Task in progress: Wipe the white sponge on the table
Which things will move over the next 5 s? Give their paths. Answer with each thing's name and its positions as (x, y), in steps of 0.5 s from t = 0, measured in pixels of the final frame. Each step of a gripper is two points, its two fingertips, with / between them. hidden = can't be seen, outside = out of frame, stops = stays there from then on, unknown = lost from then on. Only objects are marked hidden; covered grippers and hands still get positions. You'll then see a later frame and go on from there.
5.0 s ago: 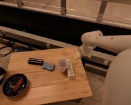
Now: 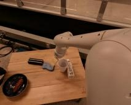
robot gripper: (52, 64)/(57, 61) (50, 65)/(54, 62) (48, 66)/(52, 62) (46, 66)/(50, 63) (44, 67)/(48, 63) (42, 67)/(46, 64) (42, 68)/(47, 64) (43, 69)/(47, 65) (43, 69)/(48, 65) (44, 70)/(48, 66) (45, 70)/(49, 66)

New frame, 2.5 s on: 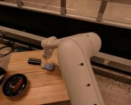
blue-gray sponge: (49, 67) (49, 67) (49, 68) (49, 68) (49, 69) (49, 69) (49, 70) (50, 71) (50, 72) (51, 73) (52, 74)
robot gripper: (42, 67)/(46, 64) (42, 68)/(47, 64) (43, 69)/(47, 65) (43, 69)/(48, 65) (44, 70)/(48, 66) (45, 70)/(49, 66) (45, 71)/(50, 67) (46, 72)/(50, 68) (47, 73)/(51, 69) (47, 74)/(51, 70) (48, 76)/(52, 71)

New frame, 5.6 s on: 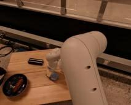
blue-gray sponge: (53, 76) (55, 77) (58, 78) (60, 79) (62, 79) (59, 79) (57, 79) (55, 79) (52, 79) stops
robot gripper: (49, 77)/(53, 73) (51, 78)/(55, 74) (53, 78)/(58, 74) (56, 79)/(61, 75) (57, 80)/(62, 76) (55, 80)/(60, 76) (53, 80)/(57, 76) (50, 80)/(55, 76) (48, 80)/(53, 76) stops

